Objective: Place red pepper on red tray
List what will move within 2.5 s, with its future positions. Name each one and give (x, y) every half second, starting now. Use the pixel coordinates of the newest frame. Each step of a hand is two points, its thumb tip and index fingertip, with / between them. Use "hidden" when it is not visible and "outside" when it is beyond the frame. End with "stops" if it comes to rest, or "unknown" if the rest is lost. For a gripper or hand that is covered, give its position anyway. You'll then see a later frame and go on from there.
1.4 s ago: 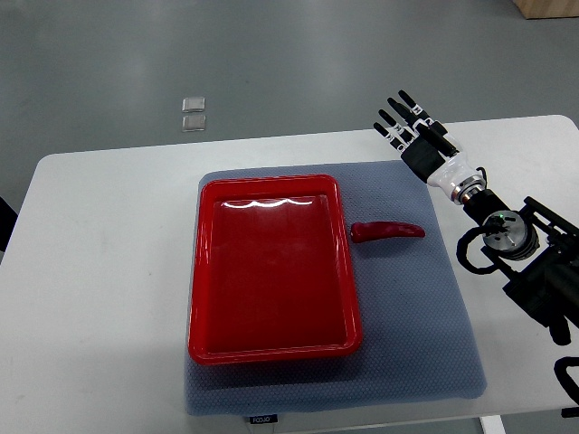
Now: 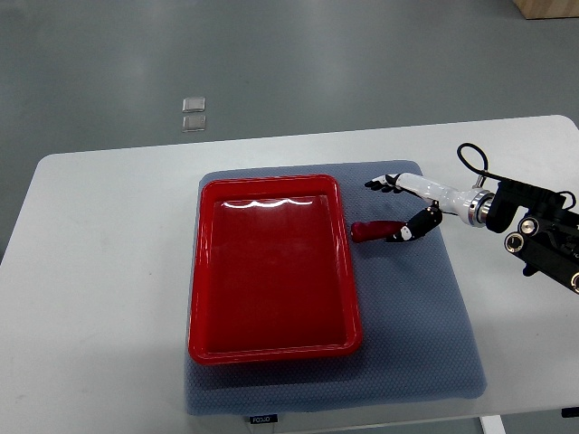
red pepper: (386, 231) (386, 231) (364, 217) (335, 199) (296, 220) (280, 240)
black and white robot hand: (387, 240)/(365, 184) (385, 239)/(369, 210) (363, 225)/(347, 203) (336, 207)/(320, 187) (298, 227)/(281, 209) (285, 248)/(257, 211)

